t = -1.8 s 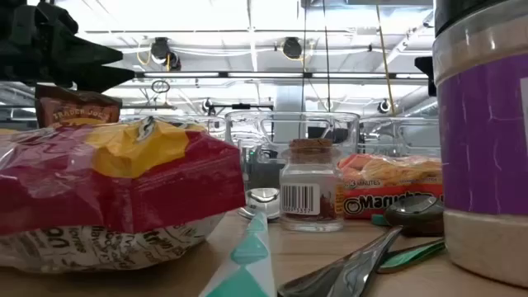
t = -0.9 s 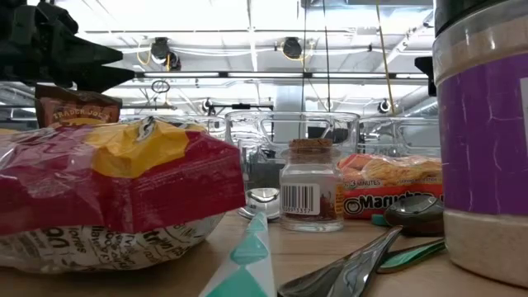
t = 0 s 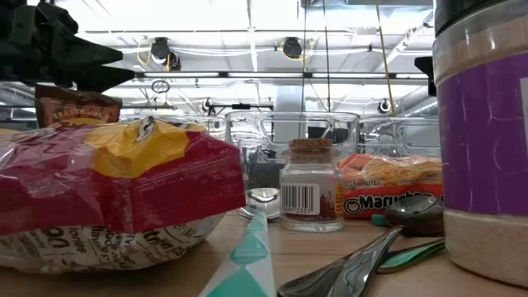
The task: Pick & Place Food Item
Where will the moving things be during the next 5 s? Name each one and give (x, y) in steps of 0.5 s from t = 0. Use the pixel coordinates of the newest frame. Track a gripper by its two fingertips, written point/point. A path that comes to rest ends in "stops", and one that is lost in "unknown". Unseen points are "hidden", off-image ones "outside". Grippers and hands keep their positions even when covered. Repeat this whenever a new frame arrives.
robot's right gripper: (438, 81)/(417, 90) (438, 81)/(417, 90) (438, 81)/(417, 90) (451, 17)/(425, 37) outside outside (408, 50)/(377, 78) (432, 170)/(398, 170) (420, 183)/(403, 181) (407, 163)/(403, 163) (397, 107)/(389, 113)

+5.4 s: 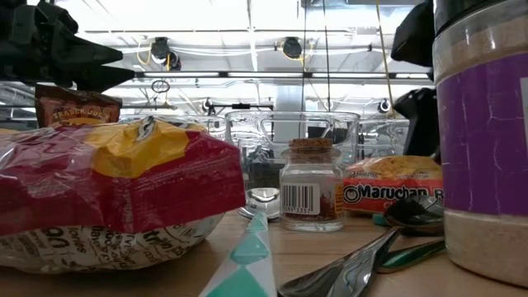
orange Maruchan ramen packet: (399, 185) (400, 181) (393, 116) (364, 21) (372, 102) (373, 154) (383, 177) stops
robot's right gripper: (434, 178)/(405, 180) (423, 182)/(419, 182) (413, 87)/(413, 88) (375, 15)/(375, 15) (375, 96)/(375, 96) (359, 145)/(359, 145) (352, 151)/(358, 152) (326, 104)/(329, 117) outside outside outside/(494, 28)

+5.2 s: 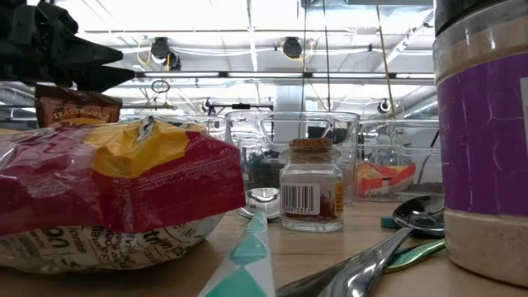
robot's right gripper: outside outside/(504, 47) outside outside outside outside outside outside outside outside outside

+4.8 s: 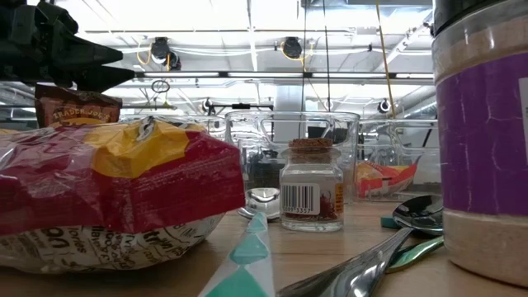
green ramen packet: hidden (430, 22) (375, 83) (380, 120) (385, 158) stops
robot's right gripper: outside (438, 5)/(438, 5) (382, 71)/(382, 71) (384, 126)/(384, 126) (379, 151)/(379, 151) (370, 138)/(370, 136) (388, 138)/(379, 140) (396, 180)/(386, 179) (373, 186)/(368, 185) (359, 167)/(357, 164) (373, 137)/(370, 137)

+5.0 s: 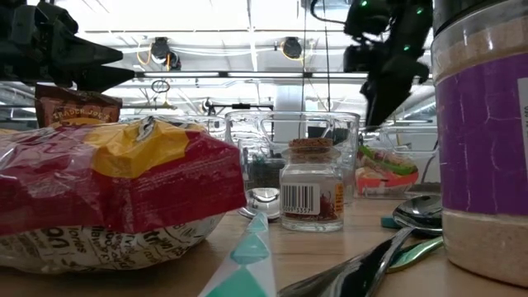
green ramen packet: (387, 161) (388, 161) (394, 159) (398, 159) stops
clear plastic bin: (396, 162) (397, 162) (404, 160) (409, 159) stops
robot's left gripper: (136, 73)/(123, 55) (136, 73)/(123, 55) (136, 73)/(123, 55) (136, 73)/(123, 55) (136, 73)/(123, 55) (136, 73)/(123, 55) (136, 73)/(123, 56) (136, 63)/(124, 49) (136, 64)/(124, 44) (135, 53)/(125, 26) (129, 20)/outside
robot's right gripper: (373, 137)/(370, 137) (385, 147)/(382, 147) (399, 140)/(396, 141) (404, 135)/(401, 136) (399, 94)/(398, 95) (419, 63)/(419, 63) (414, 67)/(414, 67) (423, 60)/(423, 60) (421, 68)/(421, 68) stops

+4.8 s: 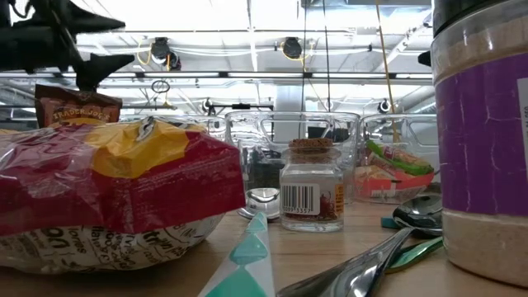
dark red and yellow ramen packet: (103, 194) (103, 194) (103, 194) (103, 194) (124, 189) (132, 189) (134, 188) (179, 149) (222, 107) (265, 66) (268, 63)
robot's left gripper: (136, 54)/(126, 22) outside (210, 3)/outside (223, 84)/outside (223, 177)/(190, 137) (218, 178)/(200, 157) (219, 169)/(215, 164) (236, 55)/(236, 54) outside (270, 29)/(270, 29) (273, 27)/(273, 27)
robot's right gripper: (421, 68)/(421, 68) (421, 68)/(421, 68) (421, 68)/(421, 68) (421, 67)/(421, 67) (421, 67)/(421, 67) (421, 67)/(421, 67) (421, 67)/(421, 67) (421, 68)/(421, 68) (421, 67)/(421, 67) (420, 63)/(420, 63) (417, 39)/(417, 39)

